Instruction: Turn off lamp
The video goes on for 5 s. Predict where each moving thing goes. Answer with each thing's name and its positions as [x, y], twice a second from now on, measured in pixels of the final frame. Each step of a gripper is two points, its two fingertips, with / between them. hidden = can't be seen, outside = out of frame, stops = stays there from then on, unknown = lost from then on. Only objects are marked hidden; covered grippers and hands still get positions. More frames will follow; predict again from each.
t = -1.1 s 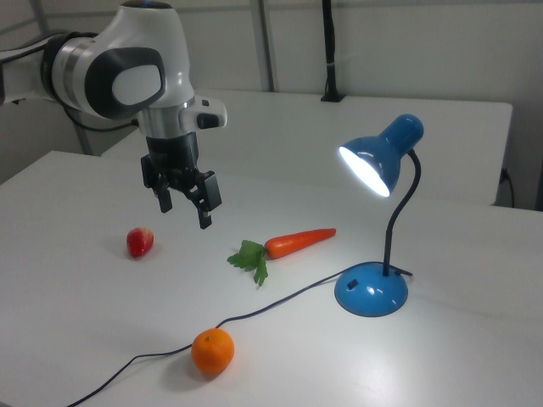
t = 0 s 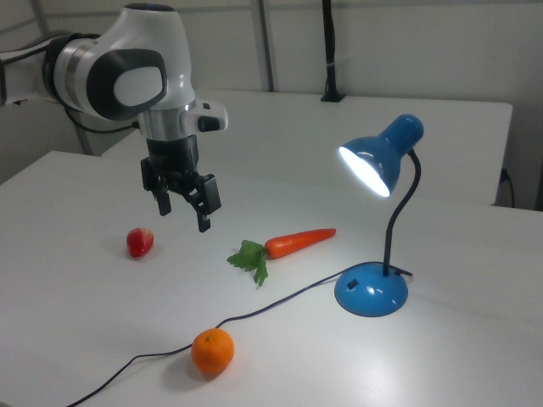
gripper: [208, 229]/[173, 216] [209, 230]/[174, 216] [201, 233]/[182, 225] [192, 226]/[192, 226] [197, 219]/[197, 218] [211, 207]/[211, 207] [244, 194]/[244, 194] [284, 212]/[284, 212] [306, 225]/[305, 225] [325, 248]/[325, 248] [350, 269]/[350, 268]

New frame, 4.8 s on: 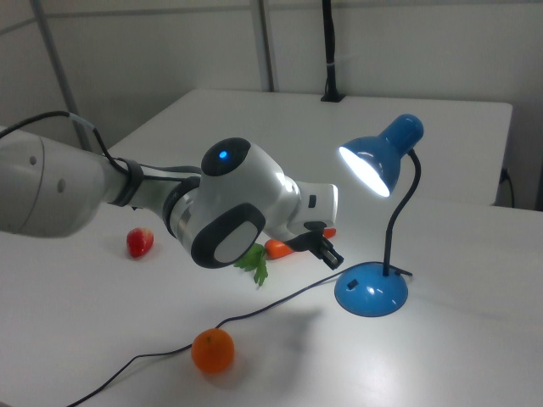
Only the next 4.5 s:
gripper: [342, 263]/[341, 263] [353, 269]/[353, 269] [356, 275]/[356, 275] [358, 280]/[358, 279] [358, 283]/[358, 283] [357, 285]/[357, 284] [356, 285]/[356, 285] [297, 260]/[297, 260] [216, 235]/[215, 234] [206, 225]/[188, 217]

